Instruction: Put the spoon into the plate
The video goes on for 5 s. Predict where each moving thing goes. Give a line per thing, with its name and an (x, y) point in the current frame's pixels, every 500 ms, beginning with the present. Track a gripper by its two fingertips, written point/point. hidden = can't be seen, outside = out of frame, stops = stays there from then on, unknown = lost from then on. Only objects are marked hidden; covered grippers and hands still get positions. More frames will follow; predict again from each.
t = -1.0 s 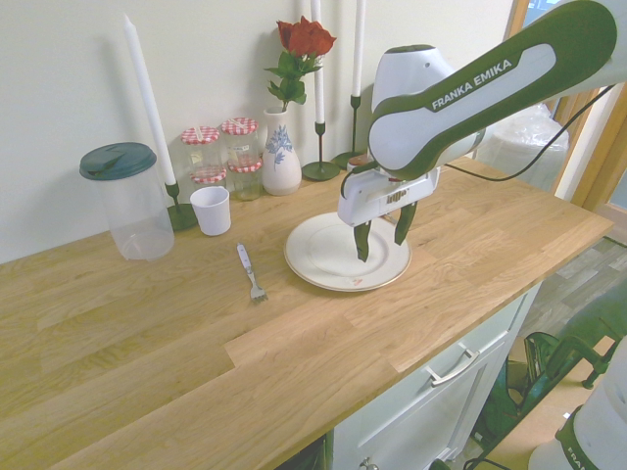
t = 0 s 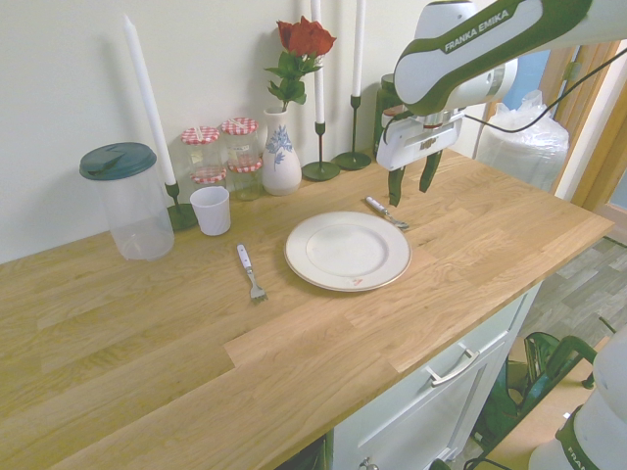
spoon with white handle: (387, 213) (387, 213) (387, 213) (388, 214) (389, 214) (387, 210) (381, 191) (358, 233) (352, 241) (346, 249) (342, 255)
gripper: (423, 188)/(397, 200) (411, 186)/(383, 195) (406, 190)/(378, 198) (394, 198)/(378, 202) (385, 204)/(379, 206) (380, 199)/(379, 200) (376, 179)/(375, 179) (349, 223)/(347, 223) (342, 237)/(340, 238) (337, 245)/(336, 246) (335, 240)/(332, 242)

